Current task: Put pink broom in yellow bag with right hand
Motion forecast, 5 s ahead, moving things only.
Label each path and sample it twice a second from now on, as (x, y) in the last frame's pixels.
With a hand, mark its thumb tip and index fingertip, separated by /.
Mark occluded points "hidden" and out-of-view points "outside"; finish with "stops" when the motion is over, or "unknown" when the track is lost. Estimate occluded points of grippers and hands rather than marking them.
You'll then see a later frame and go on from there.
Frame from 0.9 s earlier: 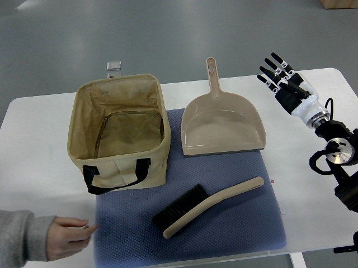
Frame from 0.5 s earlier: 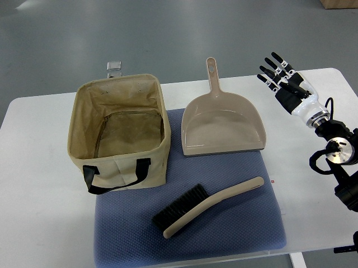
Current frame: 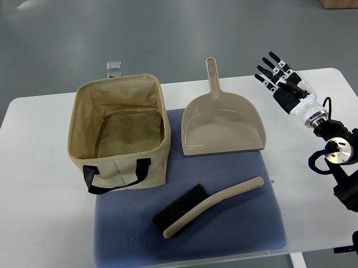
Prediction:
pink hand broom with black bristles: (202, 206) (202, 206) (202, 206) (202, 206) (202, 206) (202, 206) (202, 206) (202, 206) (202, 206) (203, 201) (203, 165)
white and black robot hand: (279, 84)/(270, 53) (278, 84)/(267, 51) (280, 81)/(269, 48) (282, 78)/(269, 44) (256, 85)/(248, 49) (239, 152)/(211, 110) (238, 196)/(200, 164) (245, 197)/(215, 180) (240, 197)/(220, 189) (236, 188)/(223, 180) (235, 143)/(224, 136)

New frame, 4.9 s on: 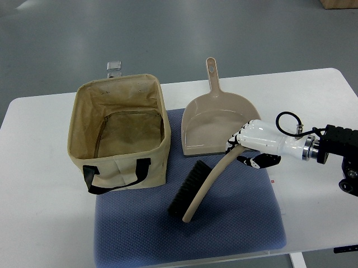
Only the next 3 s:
pink hand broom with black bristles: (206, 181) (189, 99) (163, 63) (138, 97) (135, 115) stops
white and black robot hand: (237, 159)/(227, 152) (226, 77)/(216, 69) (202, 41)/(191, 32) (182, 65)/(165, 44) (205, 74)/(185, 36) (243, 77)/(231, 42) (281, 80)/(277, 48)

